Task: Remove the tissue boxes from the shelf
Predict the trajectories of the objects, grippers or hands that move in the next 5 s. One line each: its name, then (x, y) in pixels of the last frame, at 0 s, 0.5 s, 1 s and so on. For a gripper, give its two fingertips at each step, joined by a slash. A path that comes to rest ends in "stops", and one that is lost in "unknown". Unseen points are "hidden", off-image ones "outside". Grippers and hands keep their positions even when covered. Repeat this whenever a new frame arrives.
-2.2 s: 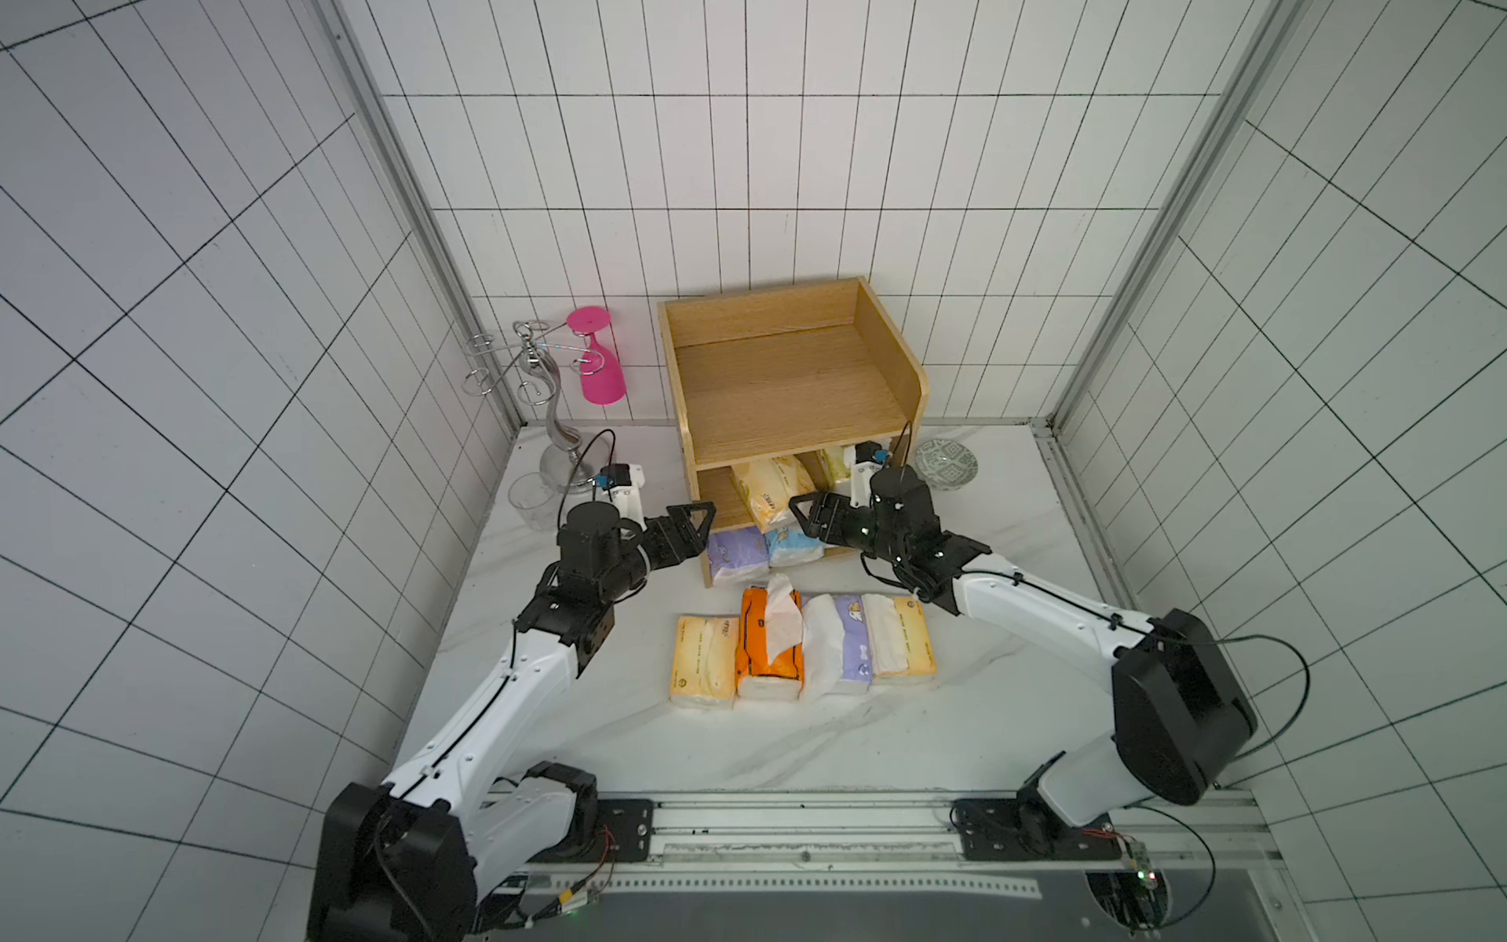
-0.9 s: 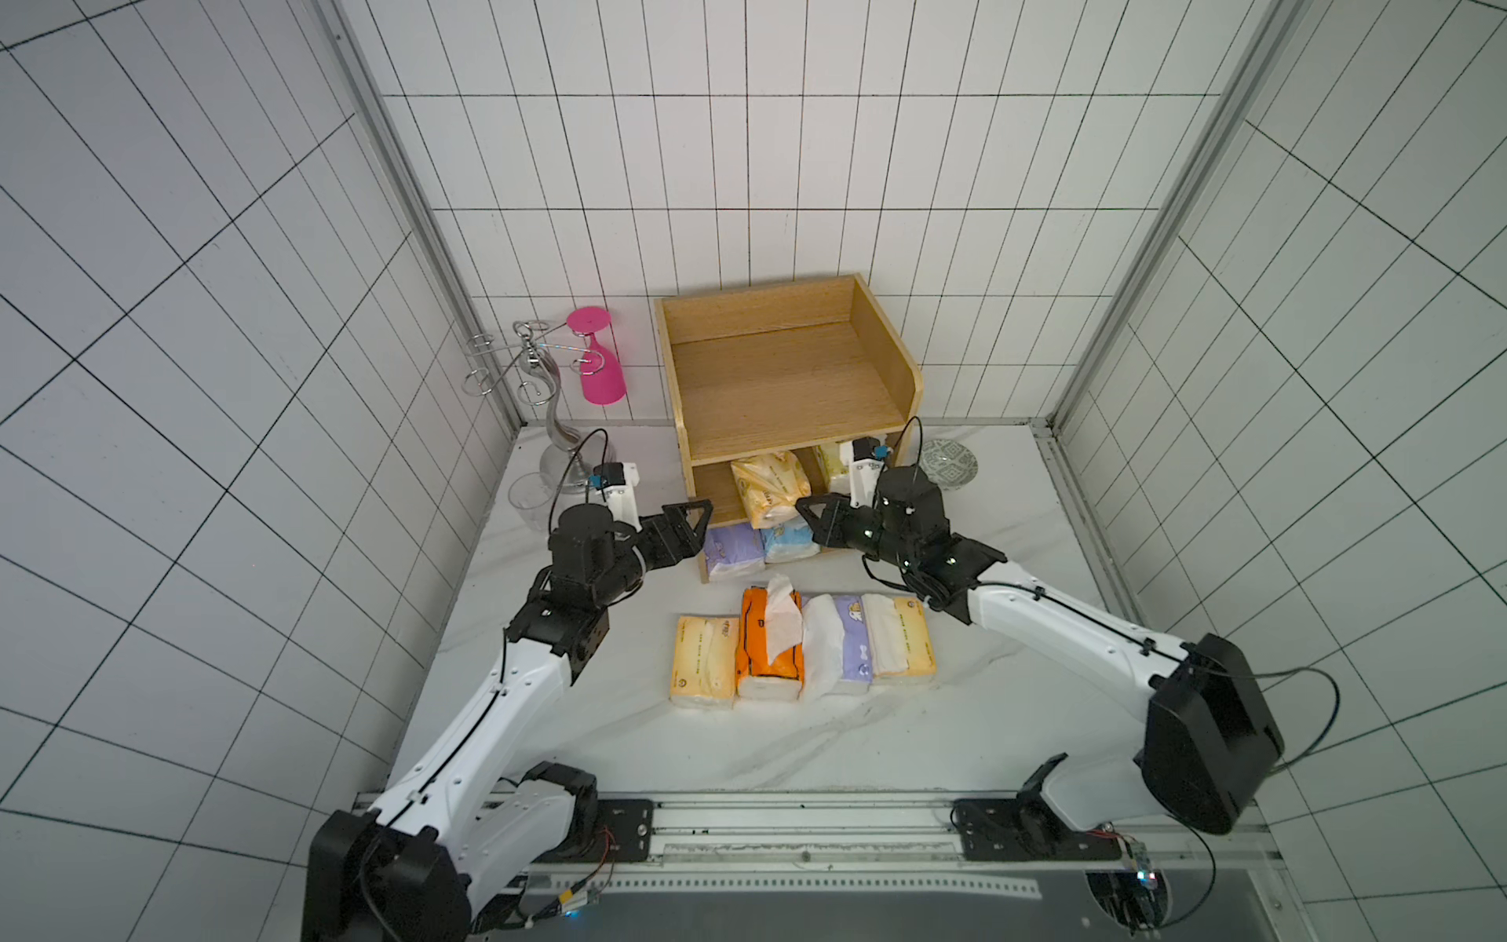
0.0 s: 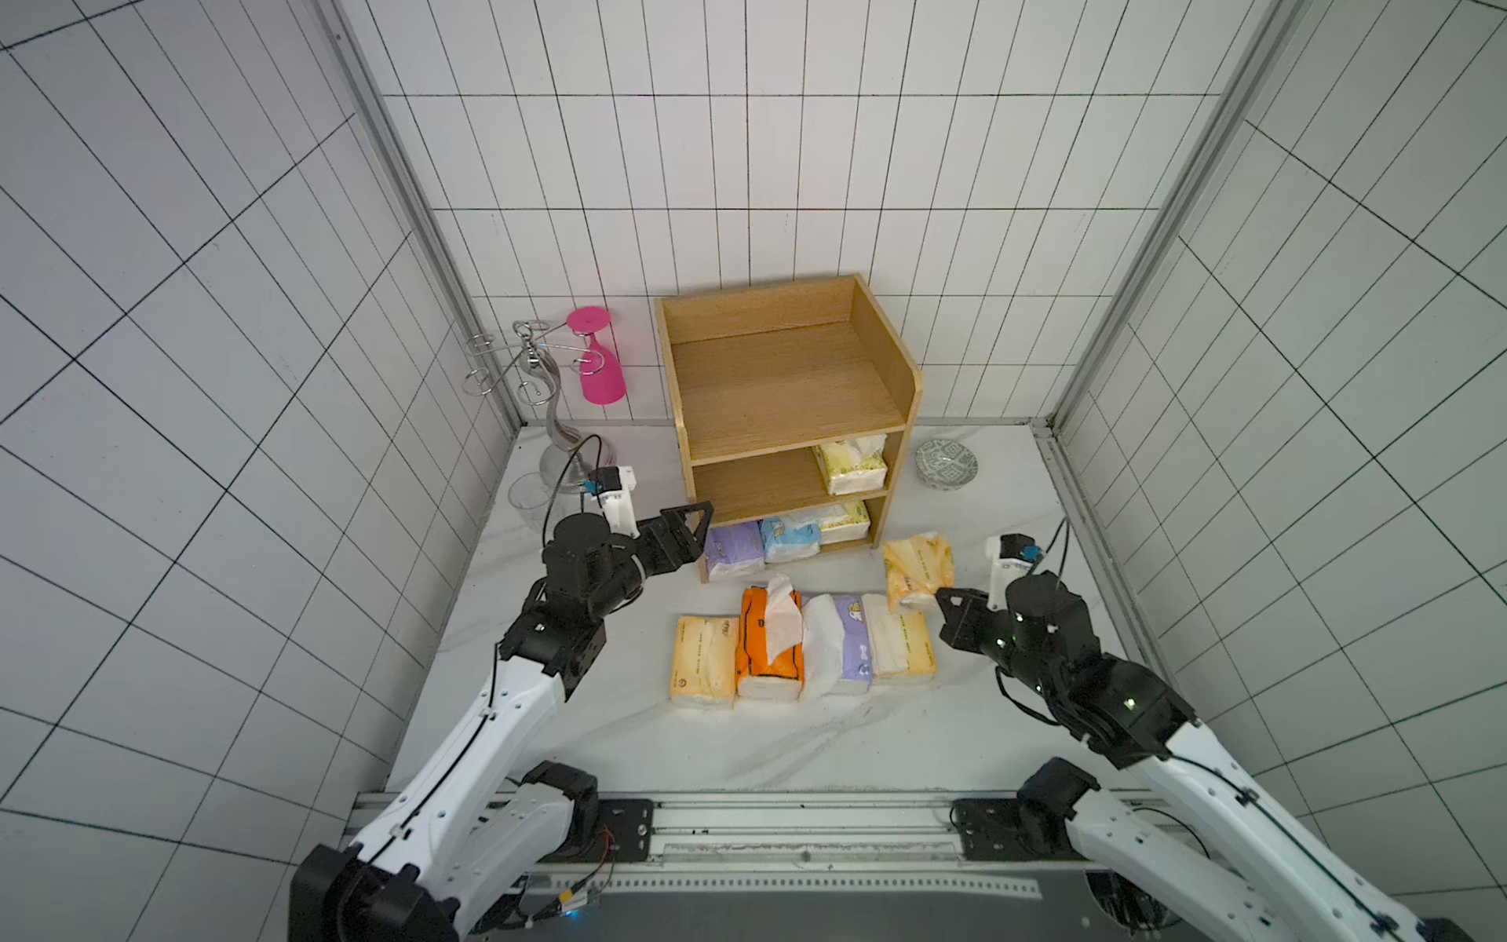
light orange tissue pack: (918, 568) (988, 612) (970, 626) (966, 632) (968, 633) (954, 624) stops
robot's right gripper: (870, 615)/(895, 622) (930, 619)/(960, 631) (900, 627)/(925, 636) (876, 525)/(893, 537) (827, 495)/(846, 507) (799, 483)/(820, 495) (790, 492)/(791, 493) (796, 498)/(821, 509) (804, 504)/(832, 512) (789, 500)/(816, 505) (792, 502)/(795, 503)

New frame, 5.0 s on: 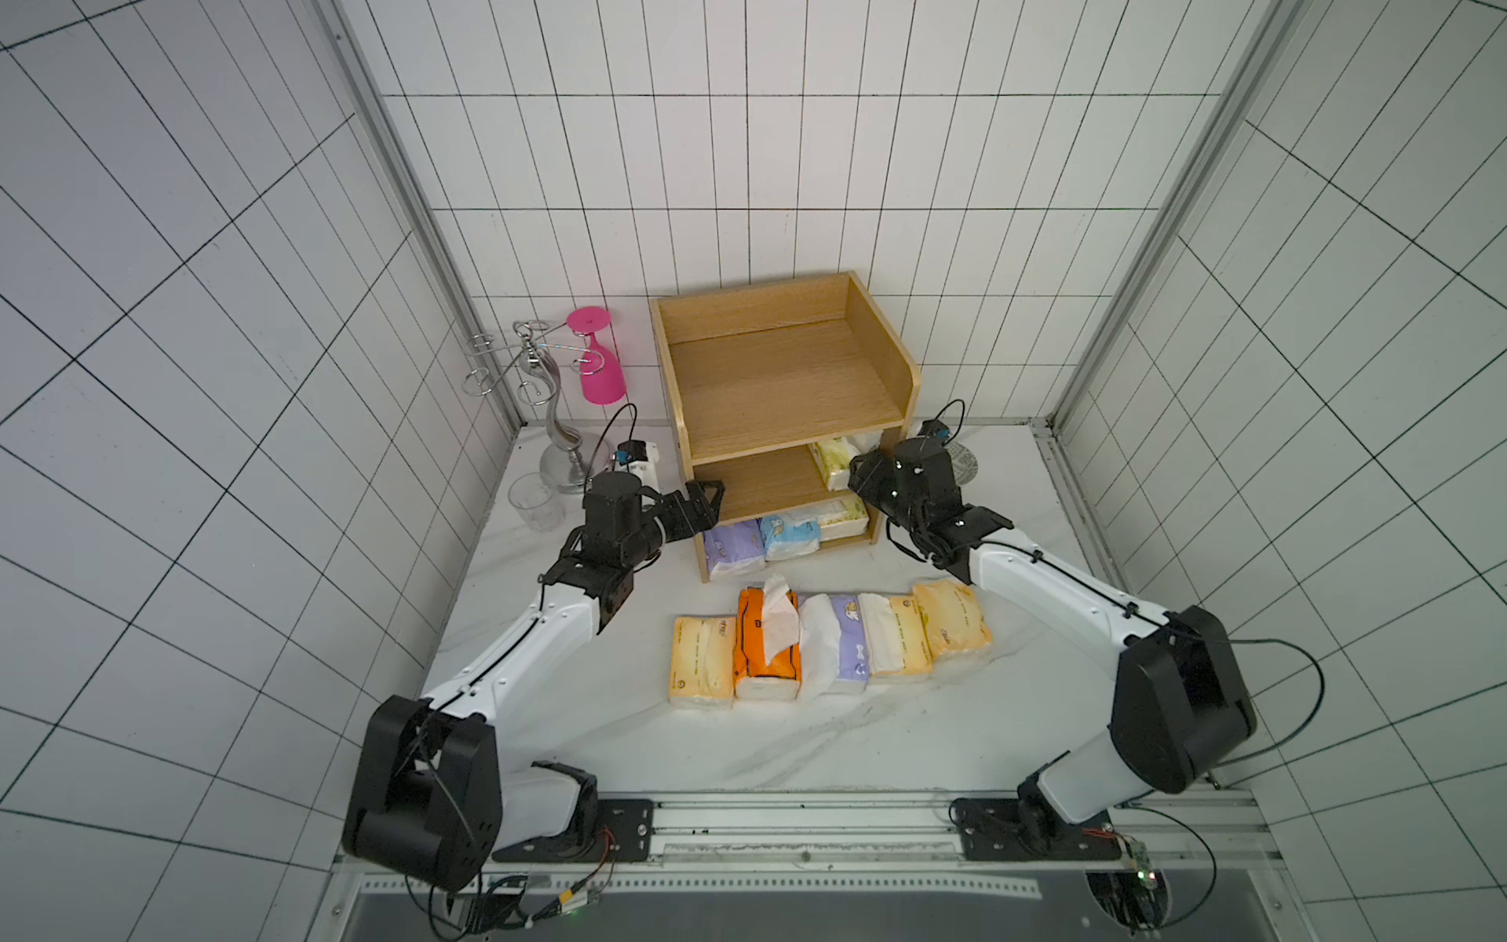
yellow-green tissue pack: (843, 457) (841, 458) (828, 468) (815, 478) (814, 480) (812, 478) (811, 476) (814, 476) (903, 519) (990, 560) (1009, 588)
robot's right gripper: (792, 502)/(795, 503) (830, 545)/(831, 545) (975, 603)/(976, 603) (983, 645)/(984, 646) (993, 630)/(1031, 657) (956, 604)/(980, 622) (945, 592)/(970, 608) (897, 523)/(921, 537) (854, 469)/(882, 487) (848, 460)/(872, 475) (857, 471)/(858, 471)

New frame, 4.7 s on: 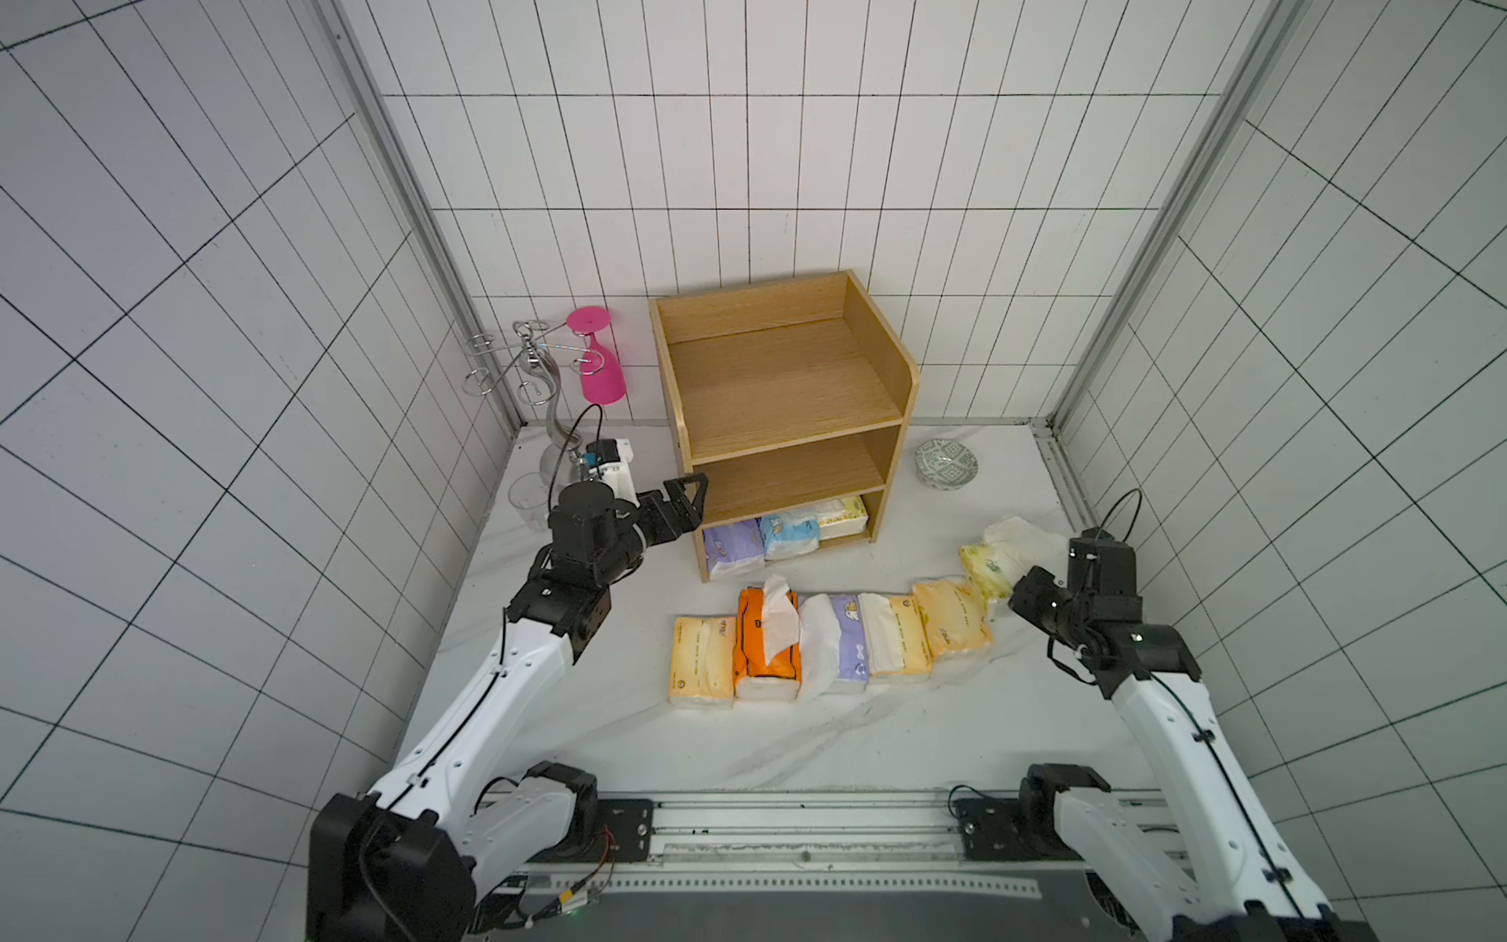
yellow-green tissue pack: (1005, 565) (1012, 604) (1021, 631) (1024, 638) (1023, 638) (1015, 634) stops
robot's right gripper: (853, 464)/(866, 472) (849, 475)/(850, 476) (840, 471)/(872, 486) (821, 491)/(858, 508) (829, 485)/(834, 487) (896, 534)/(903, 536) (1022, 590)/(1030, 596) (1013, 603)/(1056, 637) (1024, 593)/(1067, 629) (1004, 614)/(1036, 644) (999, 601)/(1033, 633)

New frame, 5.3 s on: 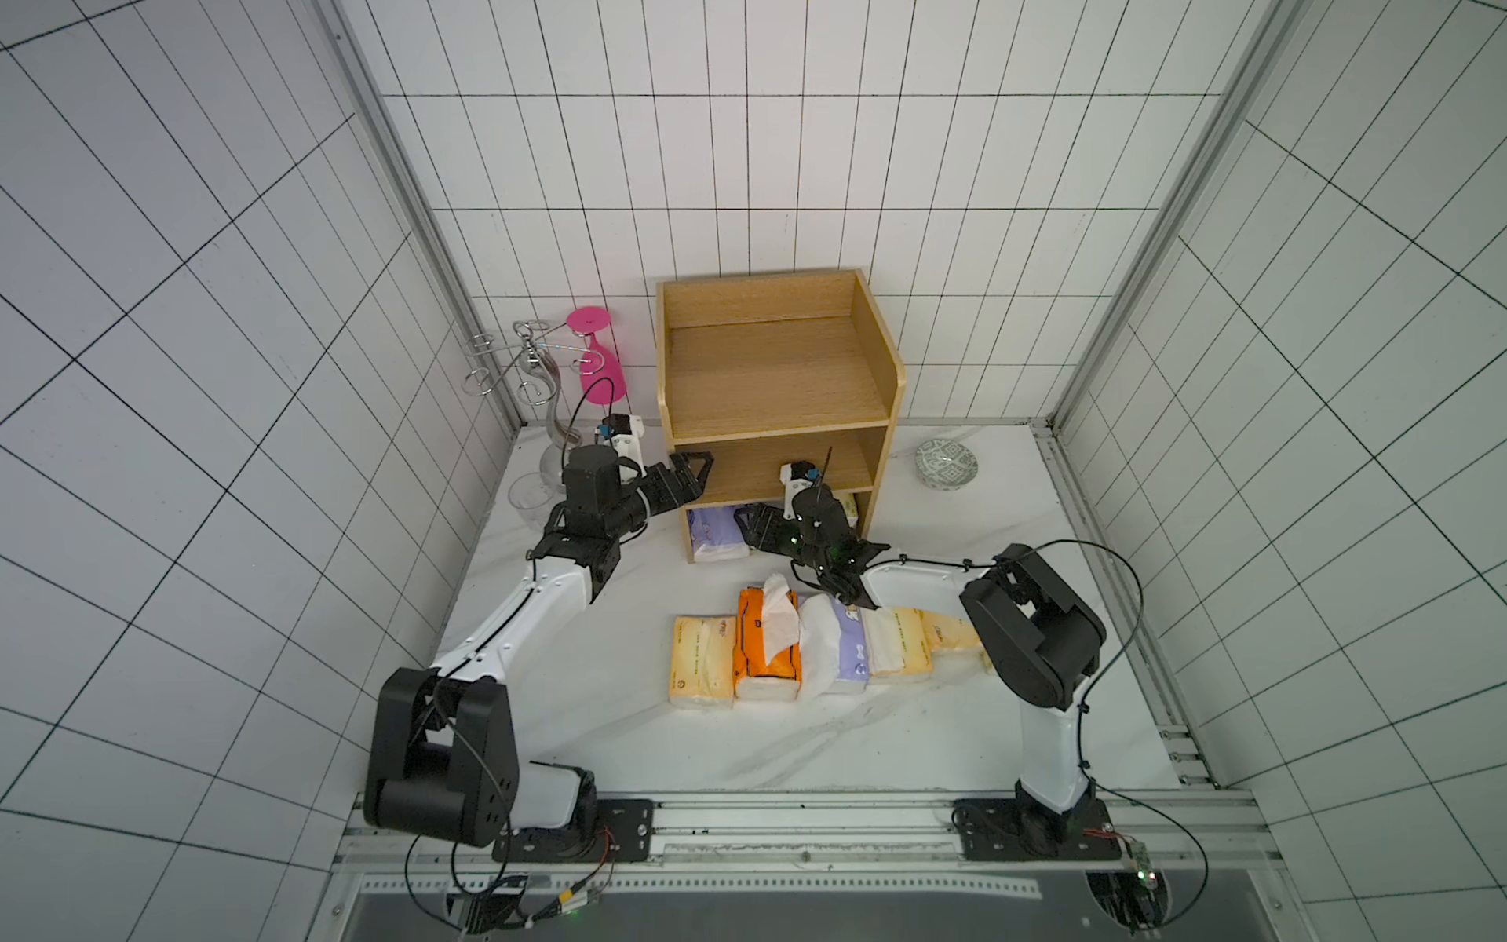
robot's right gripper: (993, 573)/(1023, 601) (860, 544)/(885, 557) (765, 523)/(787, 530) (726, 518)/(747, 522) (724, 527)/(746, 531) (736, 552)/(757, 555) (735, 557)/(758, 560) (723, 552)/(746, 554) (728, 553)/(735, 553) (751, 541)/(752, 541) (808, 524)/(812, 525)

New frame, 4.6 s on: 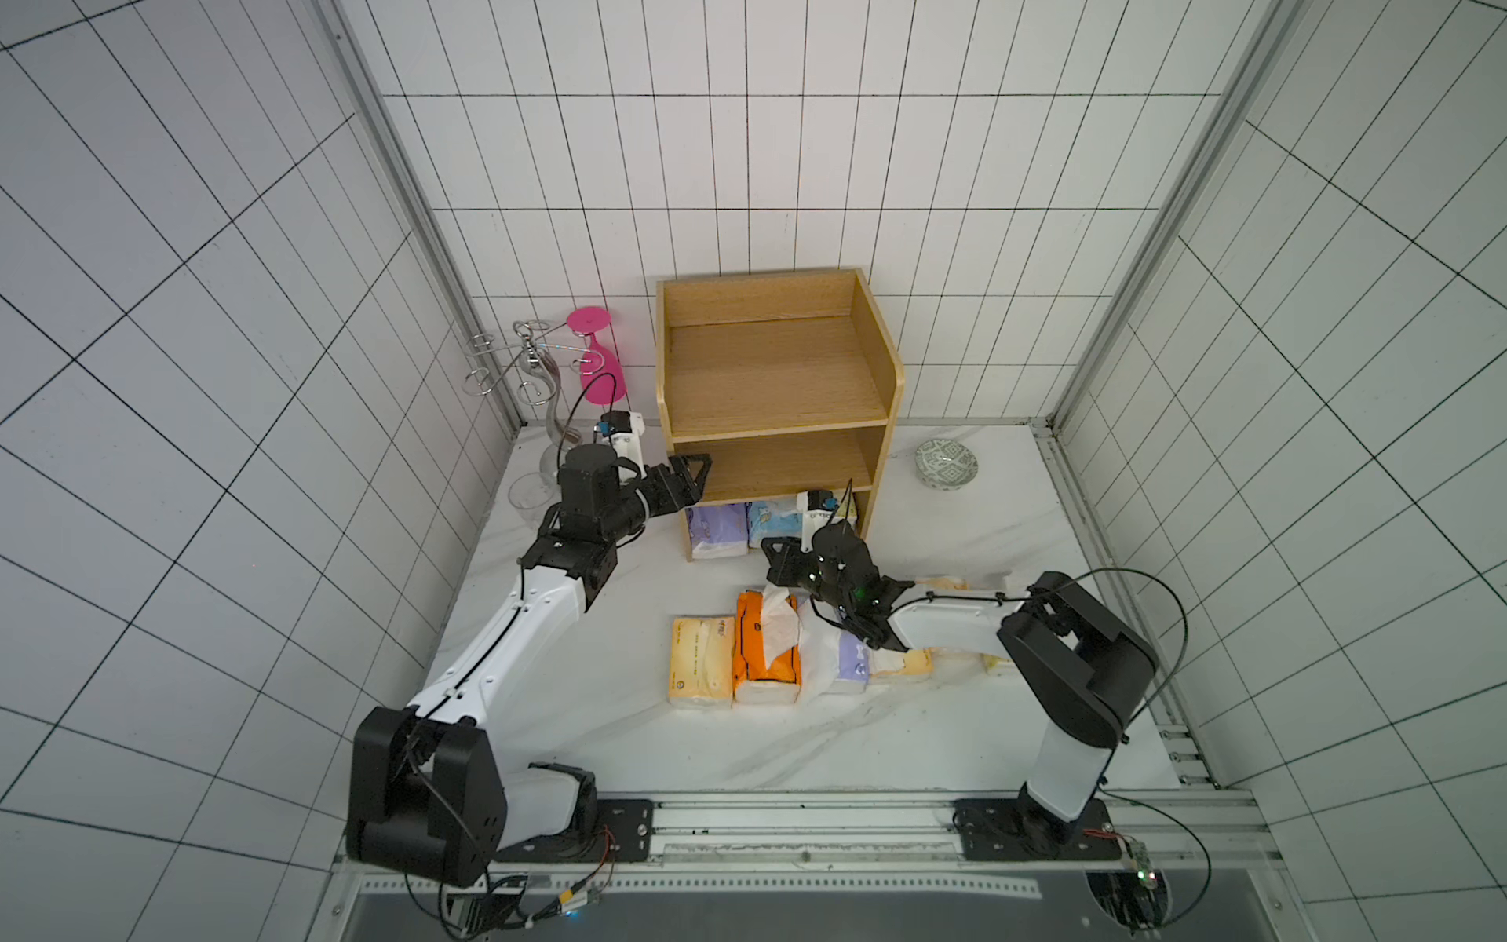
wooden shelf: (777, 405) (798, 398) (819, 393) stops
purple tissue pack: (718, 528) (739, 520) (765, 516) (765, 516) (763, 513) (770, 515) (806, 528) (902, 545) (926, 553) stops
blue tissue pack: (775, 523) (796, 513) (819, 506) stops
pale yellow tissue pack: (829, 509) (848, 499) (869, 490) stops
robot's left gripper: (670, 470)/(708, 459) (697, 464)/(736, 454) (725, 464)/(766, 457) (709, 468)/(749, 460) (712, 470)/(752, 462) (709, 470)/(749, 462) (700, 464)/(741, 455) (710, 469)/(752, 461) stops
robot's right gripper: (761, 541)/(762, 541) (819, 523)/(823, 523) (805, 529)/(826, 533) (782, 514)/(803, 520) (770, 520)/(789, 526) (782, 526)/(783, 527) (827, 553)/(828, 553) (926, 564)/(928, 565) (952, 578)/(954, 579) stops

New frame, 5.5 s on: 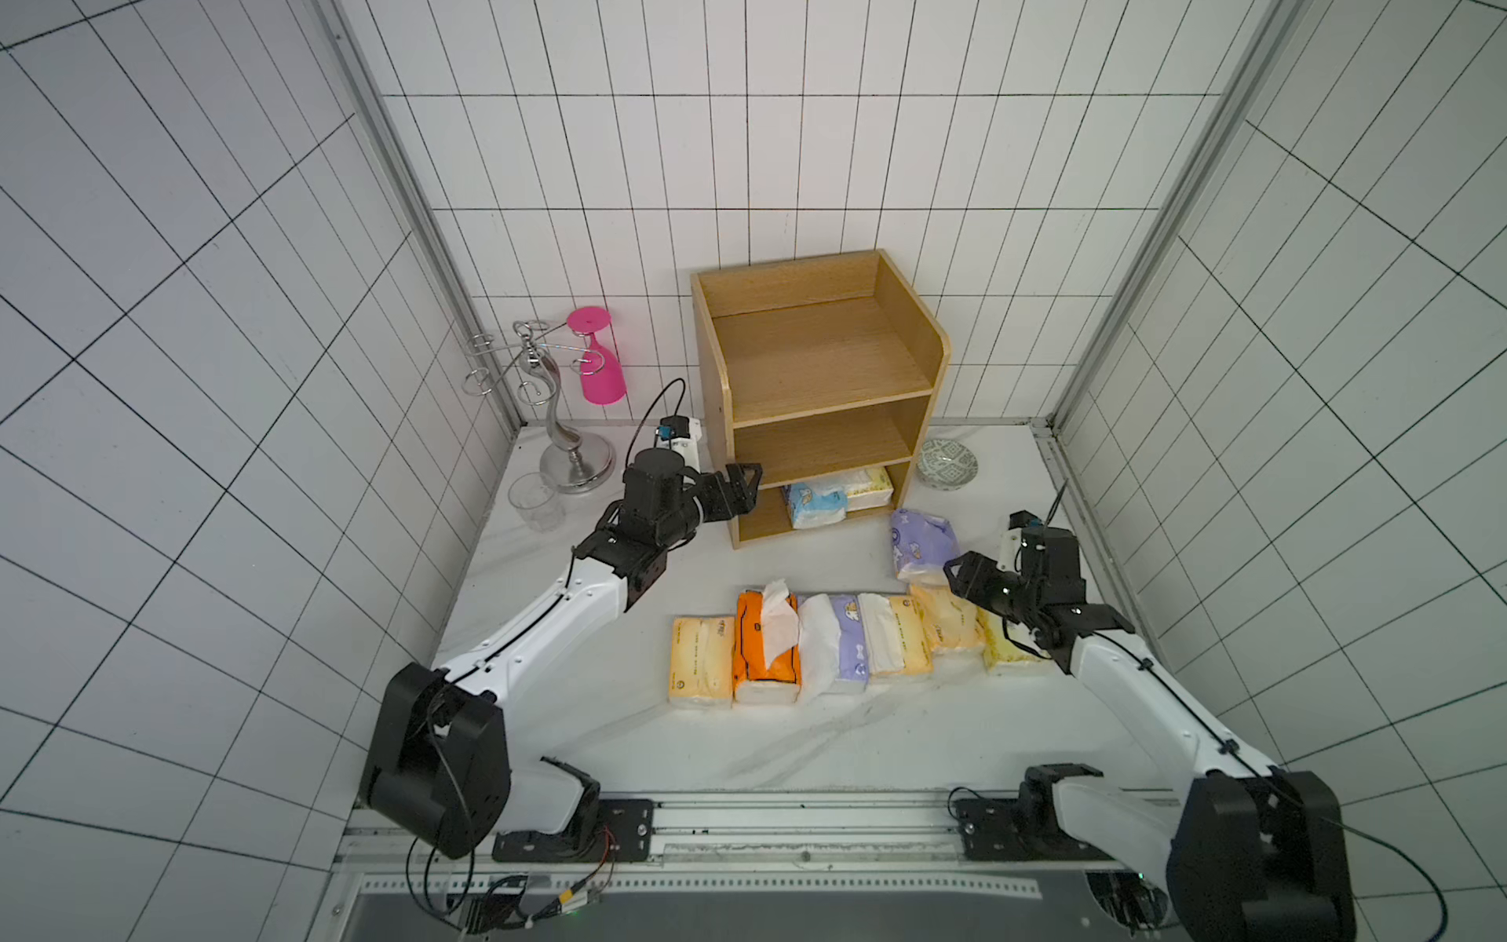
light orange tissue pack: (947, 619) (947, 619) (949, 625) (958, 648) stops
blue tissue pack: (817, 504) (817, 504) (817, 504) (817, 504) (817, 504) (816, 504) (813, 505) (808, 506) (824, 543) (848, 565) (848, 565)
robot's right gripper: (941, 563)/(967, 574) (905, 554)/(925, 561) (910, 558)/(925, 563) (922, 578)/(942, 584) (859, 535)/(877, 545) (831, 496)/(848, 508) (825, 497)/(839, 508) (828, 512)/(829, 512) (855, 569)/(856, 569) (872, 585)/(895, 593) (859, 547)/(880, 551)

